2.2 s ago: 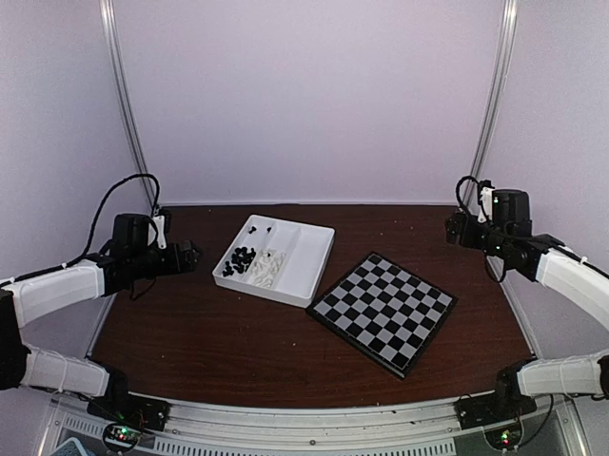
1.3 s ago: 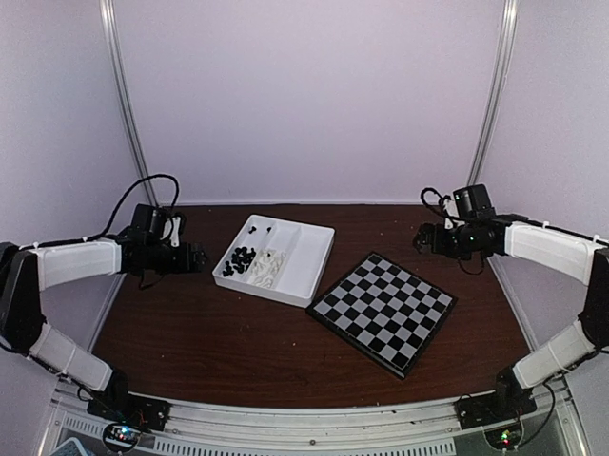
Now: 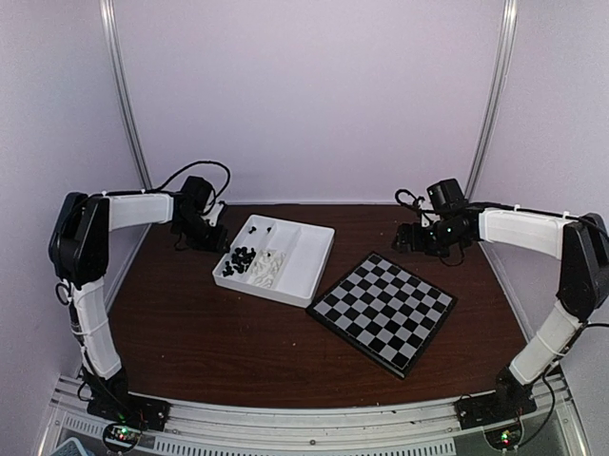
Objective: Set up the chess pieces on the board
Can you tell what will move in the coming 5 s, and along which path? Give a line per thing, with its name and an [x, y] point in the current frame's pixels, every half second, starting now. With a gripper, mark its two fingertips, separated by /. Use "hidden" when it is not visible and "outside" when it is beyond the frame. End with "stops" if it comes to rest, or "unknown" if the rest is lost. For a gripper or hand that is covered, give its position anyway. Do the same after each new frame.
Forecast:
white plastic tray: [275, 259] [275, 259] [266, 263] [254, 267] [250, 271] [248, 272] stops
chessboard: [383, 313] [383, 313] [383, 313] [383, 313] [375, 309] [366, 305] [362, 301] stops
black chess piece: [239, 268] [239, 268] [230, 273] [219, 279] [213, 285] stops
black chess piece: [229, 272] [229, 272] [221, 277] [211, 284] [206, 289] [204, 290] stops
black chess pawn: [252, 230] [252, 230] [242, 234] [230, 240] [224, 244] stops
left gripper: [225, 254]/[229, 247] [227, 253]/[231, 249] [218, 259]/[222, 256] [207, 268]/[211, 265] [199, 267]/[203, 260] [194, 271]/[199, 261] [195, 284]/[203, 274] [198, 283]/[209, 275] [197, 287]/[210, 281] [197, 289]/[210, 286] [199, 281]/[212, 279]
right gripper: [397, 252]/[392, 244] [397, 252]/[392, 244] [414, 268]/[410, 260] [435, 289]/[432, 280] [431, 295]/[424, 285] [419, 287]/[411, 277] [416, 272]/[409, 264] [420, 270]/[413, 261] stops

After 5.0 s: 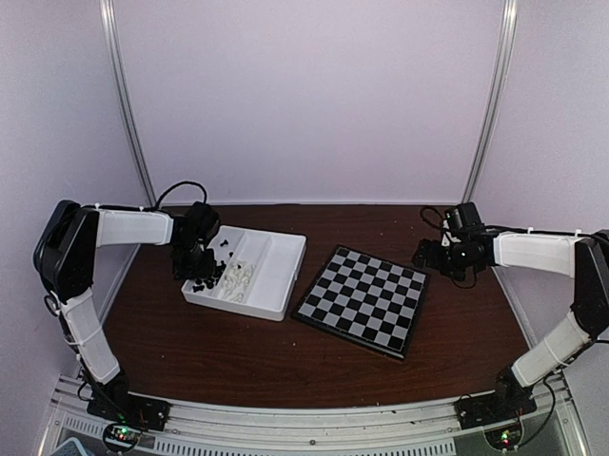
black chess piece: [209, 284] [208, 282] [208, 280] [208, 277] [211, 272] [223, 263] hidden [309, 303] stops
left gripper: [199, 281]/[212, 279] [204, 283]/[212, 281] [204, 280]/[212, 278] [204, 277]/[211, 275] [208, 272]/[214, 270] [235, 269]/[242, 266] [293, 291]/[298, 286] [305, 301]/[310, 297] [306, 305]/[312, 301] stops

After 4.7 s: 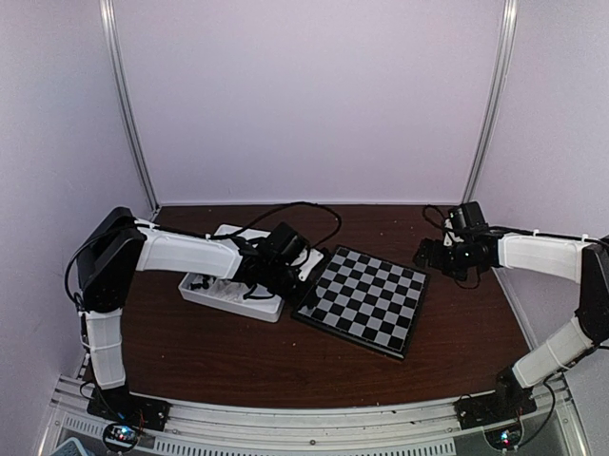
left gripper: [306, 306]/[312, 302] [306, 307]/[311, 303] [304, 309]/[312, 304] [301, 311]/[313, 303] [279, 304]/[293, 294] [239, 286]/[251, 275] [225, 273]/[237, 264] [226, 268]/[238, 261] [212, 274]/[224, 267] [203, 279]/[214, 272] [204, 278]/[215, 271]
right gripper: [421, 268]/[413, 260] [421, 269]/[413, 262] [421, 270]/[413, 262] [421, 270]/[413, 262] [420, 268]/[413, 260] [420, 264]/[412, 255] [419, 262]/[412, 254] [417, 261]/[410, 252] [416, 260]/[408, 252] [414, 258]/[407, 251] [412, 256]/[405, 248]

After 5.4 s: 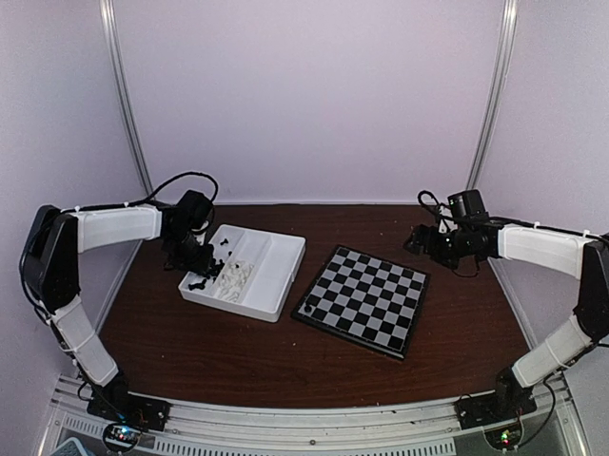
black chess piece: [201, 285] [201, 285] [201, 285] [203, 281] [218, 273] [260, 273] [290, 277] [294, 278] [298, 277] [310, 276] [321, 282]
left gripper: [205, 277]/[215, 271] [201, 282]/[212, 278] [198, 287]/[208, 284] [201, 282]/[207, 279] [217, 275]/[221, 271] [258, 278]/[260, 273] [288, 282]/[289, 277] [293, 282]/[293, 277] [290, 286]/[292, 280] [281, 284]/[284, 278] [253, 273]/[260, 265]
right gripper: [411, 254]/[403, 246] [407, 253]/[400, 246] [407, 253]/[400, 246] [406, 251]/[398, 245] [380, 251]/[372, 244] [342, 258]/[336, 252] [314, 267]/[309, 262] [301, 275]/[298, 270] [299, 277]/[297, 273] [312, 277]/[309, 273] [323, 281]/[319, 278]

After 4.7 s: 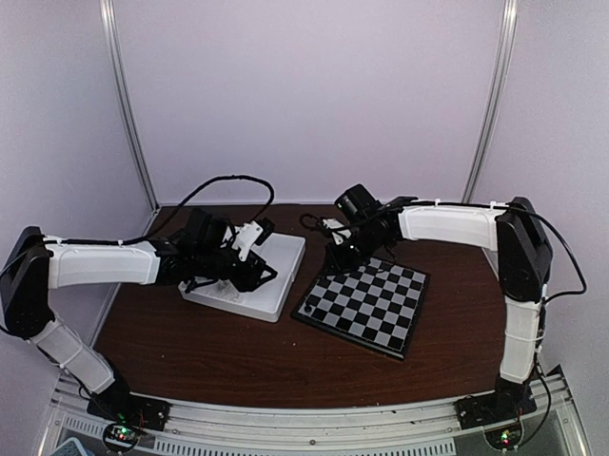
black chess piece: [323, 276] [319, 287] stops
left gripper: [272, 278]/[277, 273] [235, 269]/[245, 258] [226, 268]/[235, 254] [224, 269]/[234, 254] [221, 270]/[231, 256] [213, 269]/[221, 257] [209, 262]/[216, 254] [213, 257]/[222, 252] [216, 260]/[225, 255] stops
right gripper: [325, 276]/[321, 273] [322, 286]/[317, 283] [321, 288]/[316, 285] [321, 289]/[315, 286] [321, 289]/[313, 285] [322, 278]/[311, 272] [321, 269]/[310, 261] stops

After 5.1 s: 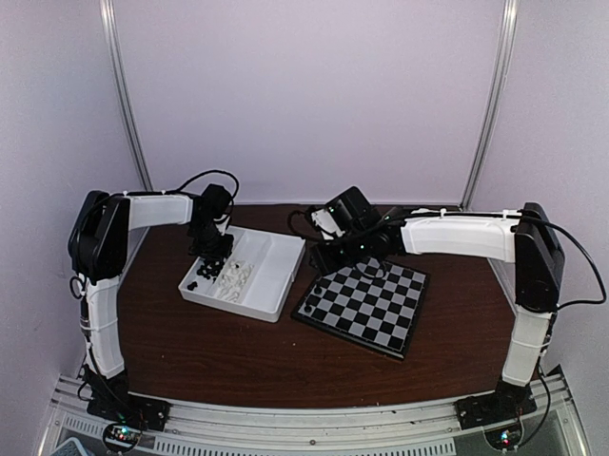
black chess pawn: hidden [221, 257] [248, 251] hidden hidden hidden hidden hidden hidden [319, 313] [319, 313]
left gripper: [219, 260]/[224, 258] [219, 257]/[224, 255] [244, 251]/[249, 248] [287, 284]/[292, 280] [309, 306]/[313, 302] [313, 311]/[318, 307] [315, 312]/[320, 308] [315, 313]/[321, 309] [315, 313]/[321, 309] [313, 315]/[322, 309] [290, 269]/[300, 259]
right gripper: [321, 274]/[310, 265] [323, 276]/[313, 266] [336, 270]/[327, 259] [369, 264]/[362, 253] [383, 263]/[376, 252] [386, 263]/[379, 251] stops

